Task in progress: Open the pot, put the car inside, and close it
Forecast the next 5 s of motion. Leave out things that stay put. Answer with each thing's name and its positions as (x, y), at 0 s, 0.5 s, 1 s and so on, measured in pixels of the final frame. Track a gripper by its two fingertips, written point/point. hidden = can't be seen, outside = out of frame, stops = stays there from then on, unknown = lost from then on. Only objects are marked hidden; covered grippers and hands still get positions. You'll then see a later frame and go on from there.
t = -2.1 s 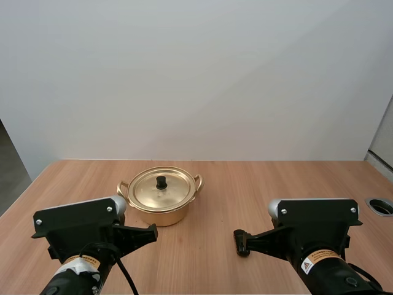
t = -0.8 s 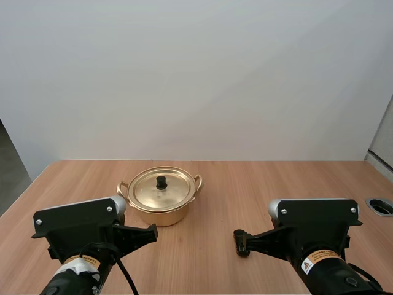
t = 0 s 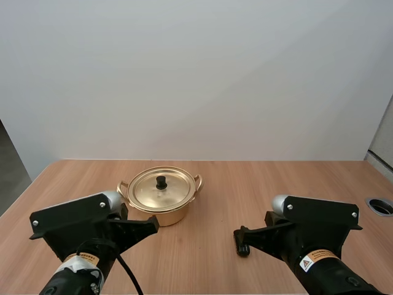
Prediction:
gold pot lid with black knob: (161, 188) (161, 188) (161, 188) (161, 188) (161, 188) (161, 188) (161, 188) (161, 188) (157, 166) (147, 110) (136, 54)
robot's left gripper: (124, 211)/(124, 211) (92, 141)/(92, 141) (90, 131)/(90, 131) (137, 117)/(137, 117) (135, 122)/(163, 129) (151, 161)/(173, 163) (151, 170)/(172, 173) (151, 173)/(171, 178) (158, 181)/(166, 184) (156, 118)/(166, 119) (126, 45)/(142, 46)
robot's right gripper: (271, 218)/(271, 218) (298, 177)/(298, 177) (335, 167)/(335, 167) (289, 182)/(289, 182) (279, 184)/(279, 184) (283, 183)/(283, 183) (284, 183)/(284, 183) (285, 183)/(285, 183) (285, 183)/(285, 183) (273, 184)/(273, 184) (249, 187)/(269, 182)

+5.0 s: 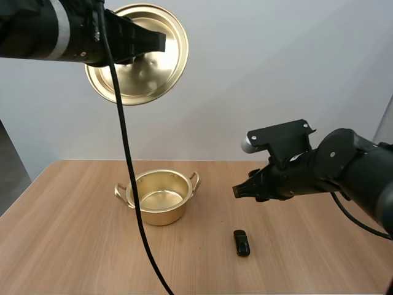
gold pot lid with black knob: (136, 54) (139, 37) (141, 39) (142, 41) (142, 42) (144, 46) (144, 48) (143, 50) (142, 52) (140, 54) (137, 59)
black toy car: (242, 243) (242, 243) (242, 243) (242, 243) (242, 243) (230, 240) (227, 240) (227, 240) (226, 233) (220, 200) (211, 176)
robot's left gripper: (126, 45)/(142, 46) (122, 22)/(142, 25) (125, 27)/(144, 30) (125, 27)/(144, 30) (126, 28)/(145, 31) (128, 33)/(147, 36) (126, 35)/(145, 38) (127, 35)/(146, 39) (127, 38)/(146, 42) (127, 39)/(146, 42) (122, 45)/(141, 49)
robot's right gripper: (249, 187)/(269, 182) (242, 210)/(261, 205) (234, 220)/(255, 214) (234, 239)/(254, 232) (233, 248)/(251, 241) (237, 248)/(239, 246) (242, 237)/(242, 237) (221, 229)/(238, 220) (221, 237)/(240, 227) (222, 245)/(233, 237) (204, 169)/(215, 162)

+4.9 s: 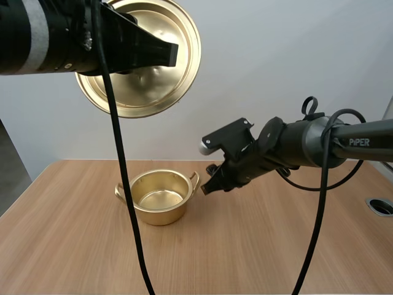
gold pot lid with black knob: (138, 57) (134, 69) (130, 81) (133, 113) (149, 160) (159, 179) (159, 186) stops
black toy car: (215, 174) (196, 184) (177, 194) (166, 200) (166, 200) (166, 200) hidden hidden hidden hidden hidden
robot's left gripper: (124, 44)/(143, 48) (111, 47)/(130, 50) (111, 48)/(130, 52) (122, 119)/(135, 120) (147, 155)/(156, 158) (157, 174)/(165, 177) (156, 176)/(169, 181) (154, 150)/(179, 159) (144, 169)/(174, 179) (124, 211)/(158, 220) (107, 191)/(145, 195)
robot's right gripper: (214, 182)/(225, 176) (165, 175)/(176, 167) (171, 183)/(176, 179) (229, 154)/(229, 154) (274, 143)/(274, 143) (280, 140)/(280, 140) (277, 142)/(277, 142) (275, 150)/(275, 150) (241, 159)/(241, 159) (220, 168)/(220, 168) (233, 177)/(233, 177)

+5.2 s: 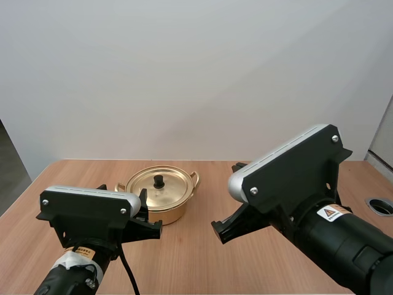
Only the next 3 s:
robot's left gripper: (107, 191)/(145, 195) (117, 205)/(154, 210) (104, 206)/(139, 210) (119, 210)/(121, 211) (118, 211)/(118, 211) stops
robot's right gripper: (238, 171)/(238, 171) (238, 172)/(238, 172) (237, 174)/(237, 174) (273, 170)/(273, 170) (271, 212)/(271, 212) (276, 218)/(276, 218) (279, 218)/(279, 218)

